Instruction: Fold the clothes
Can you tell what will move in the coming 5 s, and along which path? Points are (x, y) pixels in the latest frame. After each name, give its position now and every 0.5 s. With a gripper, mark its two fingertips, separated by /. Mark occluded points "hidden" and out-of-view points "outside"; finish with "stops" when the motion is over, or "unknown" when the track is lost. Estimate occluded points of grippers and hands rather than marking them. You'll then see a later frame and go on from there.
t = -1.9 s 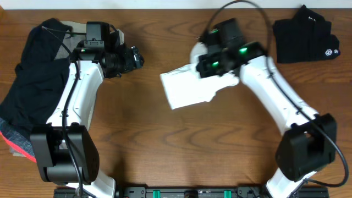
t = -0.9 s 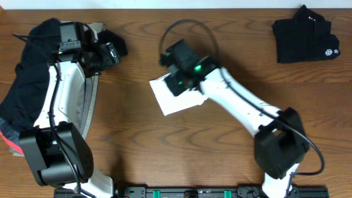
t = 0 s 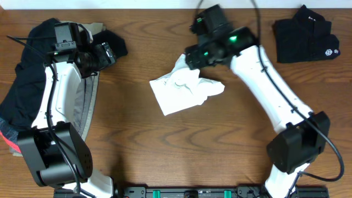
white t-shirt: (183, 89) (181, 89) (179, 89) (178, 89) (178, 89) (178, 89) (178, 89) (178, 89) (178, 89) (177, 90) (170, 94)
robot's left gripper: (96, 63)/(114, 54) (96, 63)/(114, 54) (84, 65)/(102, 55) (82, 65)/(101, 55) (85, 65)/(103, 54) (86, 65)/(103, 55) (86, 66)/(104, 56) (86, 67)/(104, 57) (86, 69)/(104, 58) stops
robot's right gripper: (187, 61)/(204, 58) (184, 74)/(187, 74) (149, 78)/(157, 75) (175, 77)/(197, 73) (181, 97)/(198, 90) (166, 100)/(179, 87) (167, 98)/(177, 90) (164, 94)/(177, 86) (163, 93)/(175, 90) (171, 94)/(171, 94) (149, 103)/(156, 100)

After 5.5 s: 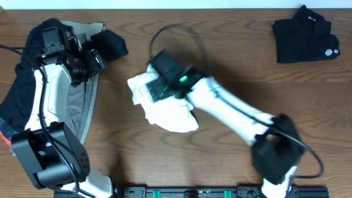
white t-shirt: (164, 99) (164, 99) (164, 98) (187, 84) (209, 74) (222, 60) (235, 46) (240, 43) (241, 43) (241, 41) (259, 37)
robot's left gripper: (86, 72)/(104, 61) (86, 73)/(104, 62) (86, 73)/(104, 62) (86, 73)/(104, 62) (90, 72)/(108, 61) (106, 63)/(125, 56) stops
robot's right gripper: (154, 88)/(175, 79) (163, 86)/(169, 84) (162, 96)/(169, 95) (176, 86)/(183, 87) (211, 72)/(218, 74) (226, 44)/(239, 43) (214, 38)/(231, 32) (202, 49)/(215, 41) (214, 47)/(225, 42) (224, 48)/(225, 48) (253, 7)/(253, 7)

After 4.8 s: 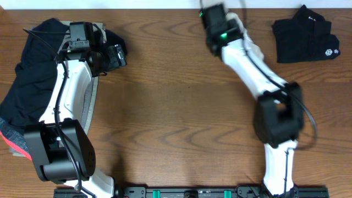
white t-shirt: (239, 39) (289, 34) (330, 34) (337, 35) (338, 36) (317, 37) (307, 38) (302, 40) stops
robot's right gripper: (233, 25)/(234, 25) (287, 6)/(288, 6) outside outside (350, 9)/(351, 9) (286, 27)/(300, 22) (257, 49)/(276, 44) (280, 10)/(302, 8) (313, 34)/(313, 34) (322, 54)/(322, 54) (323, 44)/(329, 47)

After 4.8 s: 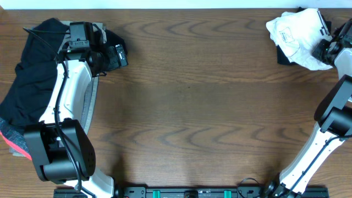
robot's right gripper: (322, 52)/(324, 53) (328, 15)/(345, 20) (297, 27)/(320, 29) (297, 26)/(321, 28) outside outside (194, 39)/(218, 22) (197, 30)/(224, 13) (239, 73)/(269, 60) (249, 108)/(279, 100) (248, 115)/(277, 107)

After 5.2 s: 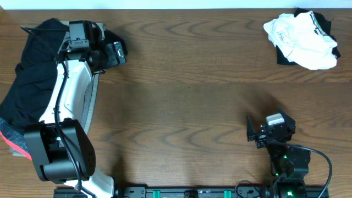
robot's left gripper: (101, 59)/(124, 52) (101, 59)/(124, 52) (101, 59)/(124, 52) (101, 59)/(124, 52) (101, 60)/(124, 53) (100, 48)/(126, 45) (99, 92)/(126, 92) (98, 109)/(124, 109) (96, 113)/(122, 113) stops

